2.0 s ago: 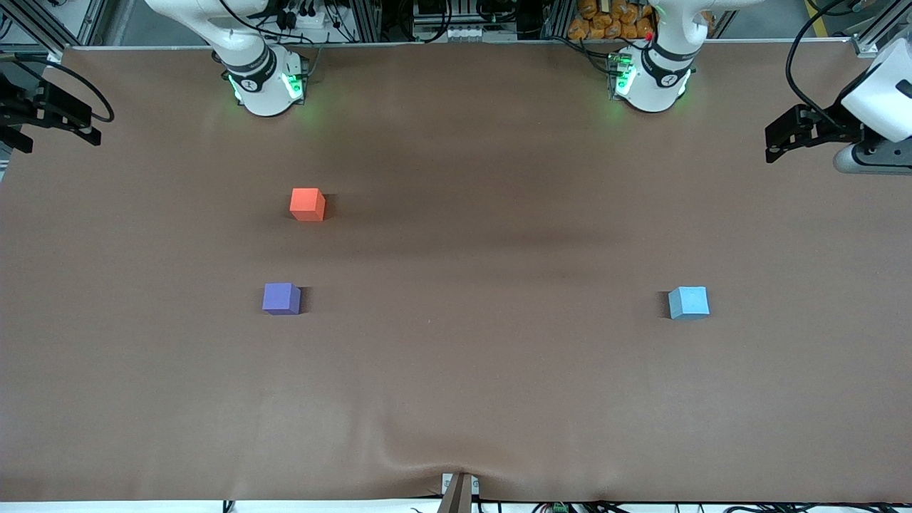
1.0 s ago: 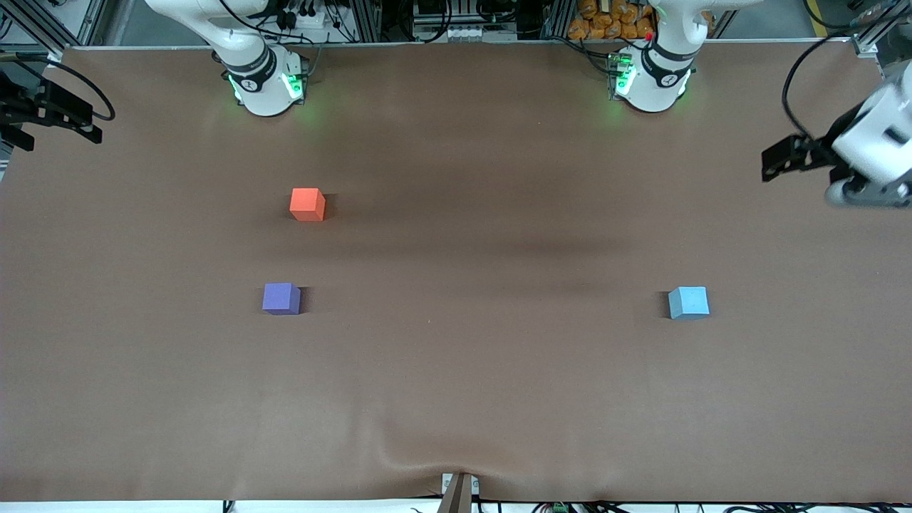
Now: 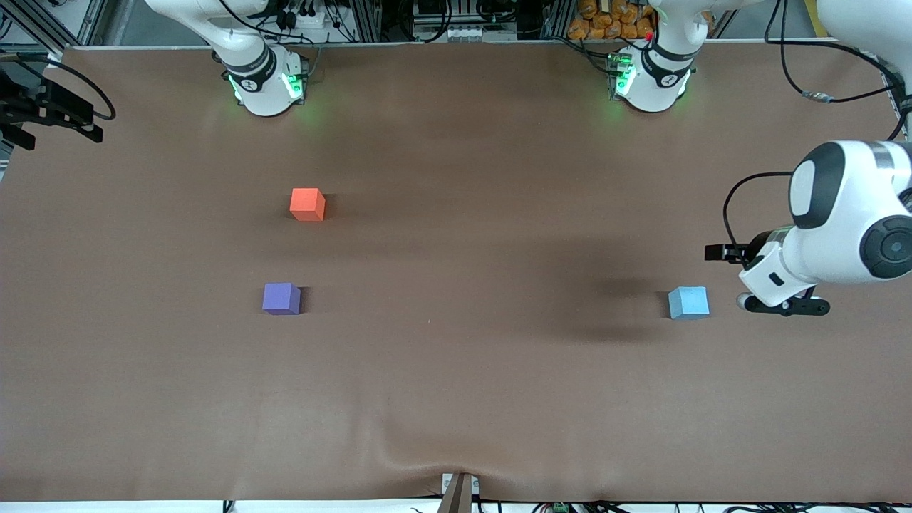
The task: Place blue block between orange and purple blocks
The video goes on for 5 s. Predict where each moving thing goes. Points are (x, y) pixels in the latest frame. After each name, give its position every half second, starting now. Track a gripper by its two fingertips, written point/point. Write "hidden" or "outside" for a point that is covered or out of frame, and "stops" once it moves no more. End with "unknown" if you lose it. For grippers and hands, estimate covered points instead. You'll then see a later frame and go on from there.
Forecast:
light blue block: (688, 302) (688, 302) (688, 302) (688, 302) (688, 302) (688, 302) (690, 304) (695, 309) (717, 298) (674, 264) (572, 239)
robot's left gripper: (711, 255)/(759, 257) (700, 280)/(744, 281) (679, 302)/(720, 302) (669, 316)/(709, 315) (671, 317)/(710, 316) (662, 299)/(700, 299) (670, 303)/(707, 305) (677, 306)/(700, 307) (711, 302)/(737, 302) (677, 258)/(704, 257) (544, 228)/(569, 225)

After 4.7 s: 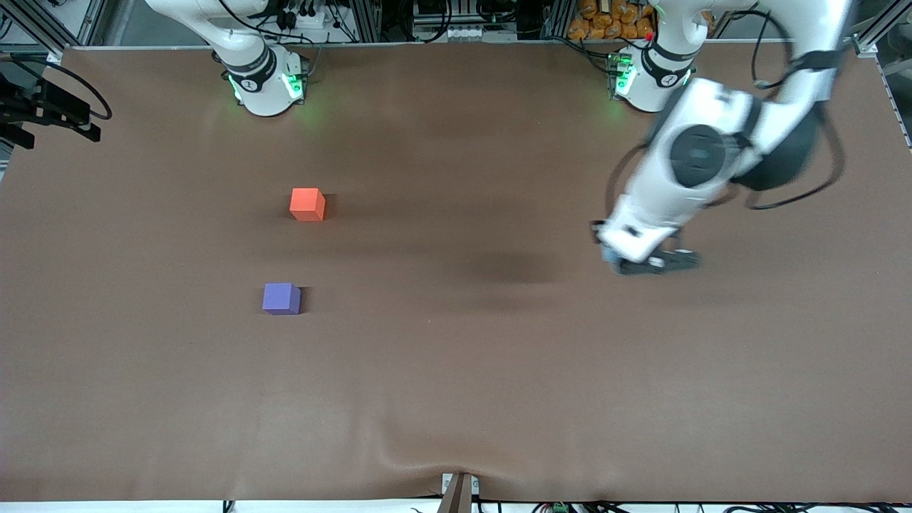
light blue block: (621, 247) (523, 231) (464, 225) (451, 230) (439, 235) stops
robot's left gripper: (612, 243)/(638, 240) (494, 215)/(517, 212) (446, 221)/(467, 218) (428, 229)/(448, 228) (413, 227)/(450, 226) (453, 231)/(499, 224) (606, 276)/(656, 262) (691, 241)/(749, 231) (748, 192)/(811, 190) (775, 150)/(842, 156) (766, 149)/(829, 152)
robot's right gripper: (36, 142)/(97, 136) (37, 143)/(98, 136) (42, 143)/(102, 135) (45, 145)/(105, 137) (49, 154)/(108, 145) (65, 182)/(122, 174) (124, 219)/(172, 209) (235, 223)/(284, 222) (357, 240)/(399, 246) (405, 234)/(442, 239) (422, 233)/(458, 238)

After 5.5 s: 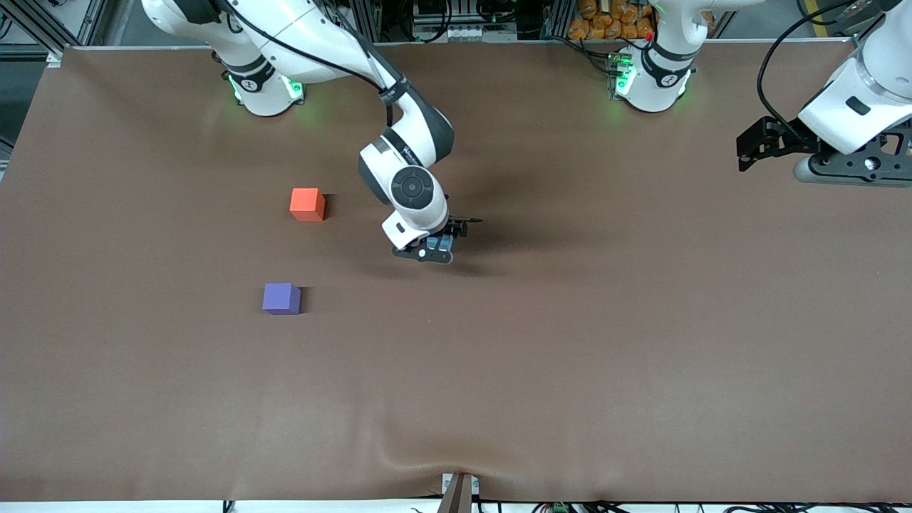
light blue block: (439, 235) (388, 240) (326, 247) (307, 247) (288, 248) stops
robot's left gripper: (743, 167)/(805, 171) (764, 171)/(827, 173) (753, 177)/(815, 180) (747, 183)/(808, 186) (747, 185)/(808, 188) (751, 186)/(812, 188) (751, 182)/(811, 185) (753, 182)/(814, 184) (752, 176)/(813, 180) (757, 174)/(819, 179) (759, 173)/(821, 177)
robot's right gripper: (420, 230)/(453, 234) (421, 235)/(442, 238) (314, 239)/(336, 240) (266, 233)/(287, 233) (275, 242)/(294, 243) (280, 245)/(298, 246) (282, 247)/(301, 248) (267, 243)/(303, 244) (202, 252)/(248, 252) (111, 225)/(162, 225) (30, 165)/(91, 171)

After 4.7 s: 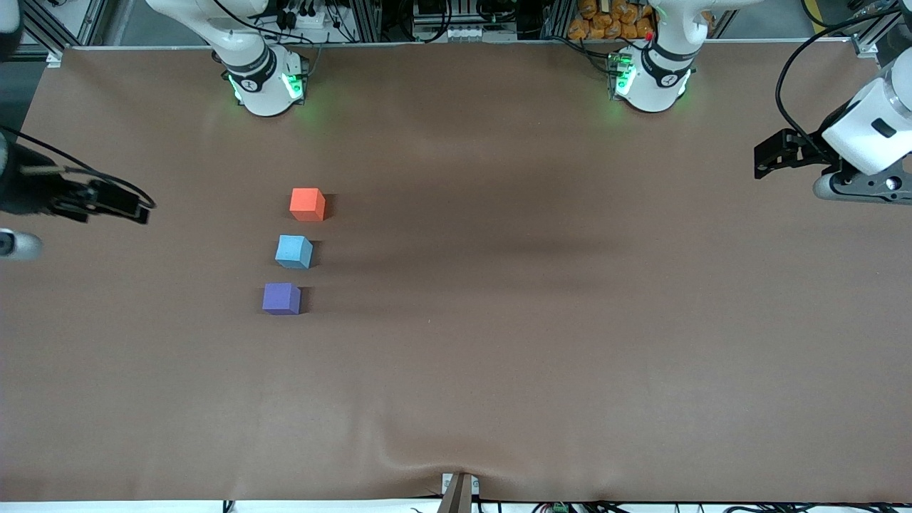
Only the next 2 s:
robot's right gripper: (88, 215)/(143, 216) (32, 163)/(92, 169) (51, 159)/(109, 162) (53, 160)/(111, 161) (55, 156)/(114, 153)

